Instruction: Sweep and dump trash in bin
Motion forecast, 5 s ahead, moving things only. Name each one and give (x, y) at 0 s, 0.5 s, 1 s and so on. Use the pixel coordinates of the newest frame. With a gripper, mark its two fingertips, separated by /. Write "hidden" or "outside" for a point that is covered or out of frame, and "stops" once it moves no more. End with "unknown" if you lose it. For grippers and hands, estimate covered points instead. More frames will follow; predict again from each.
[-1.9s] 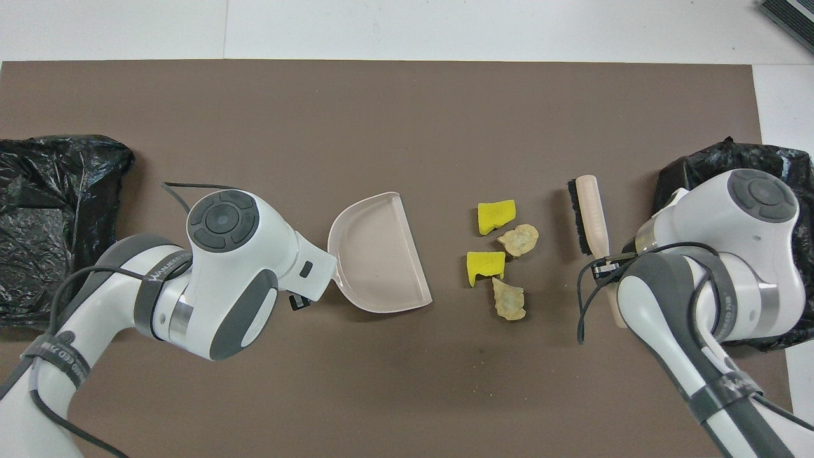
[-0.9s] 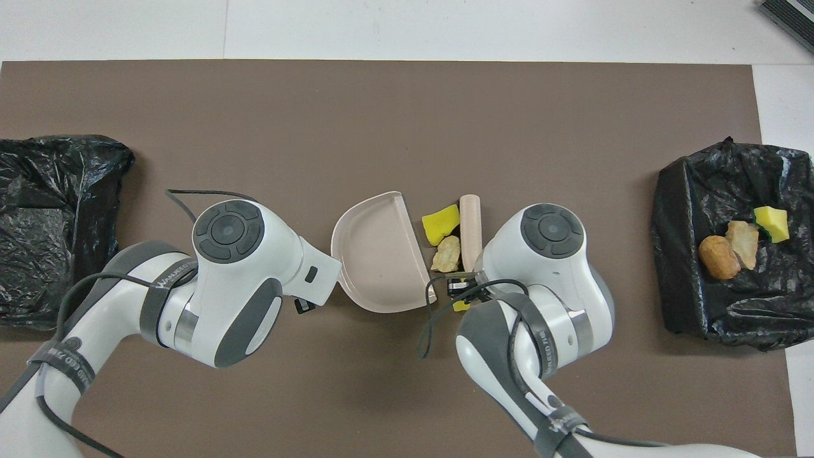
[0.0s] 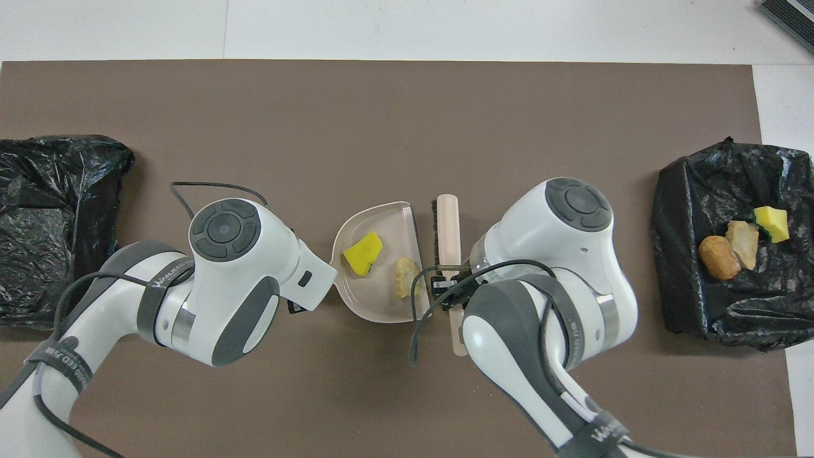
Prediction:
beige dustpan: (364, 265) (366, 270) (366, 272) (366, 272) (366, 272) (364, 269) (354, 249) (303, 216) (229, 184) (104, 202) (9, 217)
beige hand brush: (452, 272) (531, 290) (552, 330) (517, 332) (433, 309) (417, 305) (463, 304) (447, 318) (412, 346) (397, 372) (394, 375)
yellow sponge piece: (362, 252) (364, 256) (364, 258) (364, 258) (364, 257) (359, 255) (341, 239) (288, 209) (212, 181) (90, 199) hidden
yellow sponge piece: hidden (455, 290) (455, 290) (455, 290) (392, 297) (384, 298) (378, 276) (335, 240) (268, 208) (146, 225) (27, 244)
tan pastry piece: (406, 277) (402, 284) (398, 287) (396, 288) (366, 289) (363, 288) (354, 270) (308, 239) (238, 213) (115, 231) hidden
tan pastry piece: hidden (507, 299) (507, 299) (491, 294) (410, 271) (394, 267) (388, 242) (338, 202) (266, 166) (142, 181) (28, 200)
robot's left gripper: (304, 283)/(301, 267) (303, 283)/(301, 267) (303, 284)/(301, 268) (303, 284)/(301, 268) (303, 284)/(301, 268) (303, 286)/(300, 270) (293, 279)/(287, 265) (256, 258)/(248, 244) (164, 241)/(154, 228) (23, 265)/(13, 252) outside
robot's right gripper: (456, 305)/(443, 304) (537, 319)/(523, 318) (557, 360)/(544, 357) (523, 362)/(509, 360) (441, 339)/(428, 337) (417, 334)/(404, 331) (472, 334)/(458, 333) (467, 341)/(453, 340) (422, 374)/(408, 374) (406, 401)/(392, 402) (406, 404)/(392, 405)

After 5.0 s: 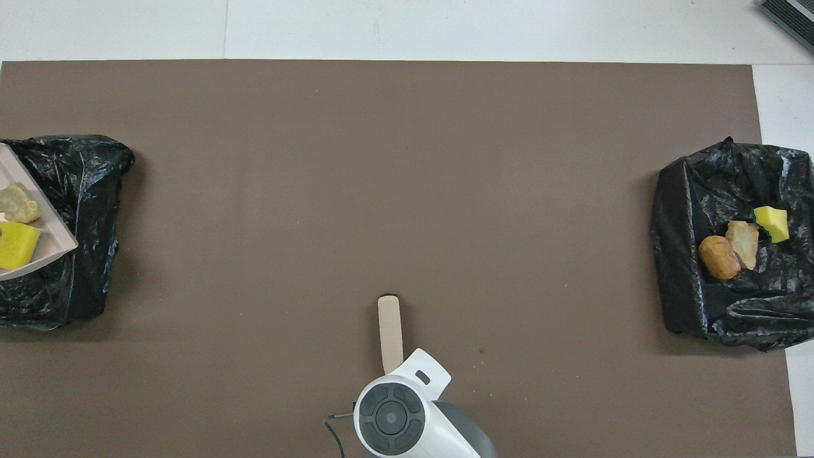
beige dustpan: (0, 219) (0, 226) (0, 226) (0, 223) hidden hidden (0, 210) (0, 207) (1, 196) (21, 177) (114, 155)
yellow sponge piece: hidden hidden hidden hidden hidden hidden (17, 196) (19, 201) (19, 201) hidden (38, 205)
yellow sponge piece: (15, 246) (7, 247) (32, 252) (46, 263) stops
tan pastry piece: hidden hidden (9, 249) (26, 268) stops
tan pastry piece: (17, 202) (12, 214) (53, 196) (66, 191) (66, 191) (66, 191) (66, 191) (66, 191) (66, 191) hidden (66, 191)
robot's left gripper: outside outside outside outside outside outside outside outside outside outside (16, 211)/(0, 195)
robot's right gripper: (406, 404)/(391, 405) (424, 399)/(373, 401) (472, 360)/(415, 366) (561, 283)/(500, 299) (685, 224)/(620, 244) (772, 220)/(702, 226) (793, 220)/(721, 218) (784, 225)/(711, 223) (772, 227)/(701, 224) stops

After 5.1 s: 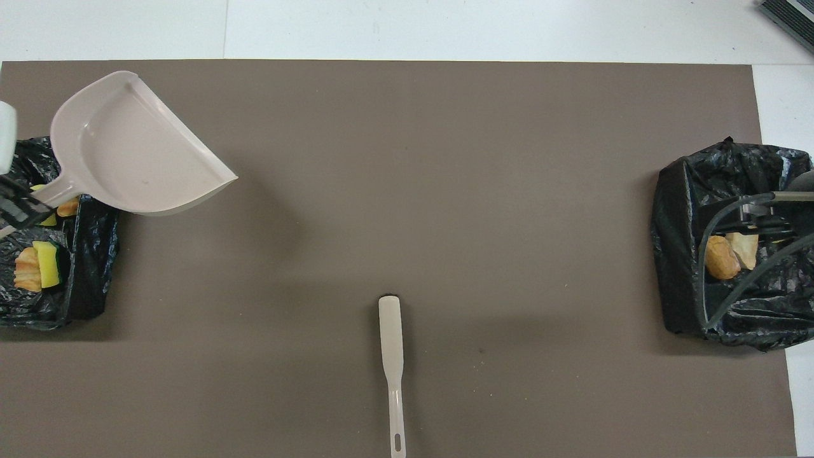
beige dustpan: (125, 153) (266, 149) (367, 165) (380, 174) (380, 183) stops
robot's left gripper: (35, 211)/(18, 196) (216, 210)/(198, 202) (351, 220)/(334, 217) (369, 224)/(353, 222) (373, 231)/(358, 230) (378, 227)/(345, 229) (315, 201)/(263, 209) (235, 203)/(178, 207) (177, 215)/(116, 218) (102, 216)/(29, 221) (103, 227)/(32, 224)

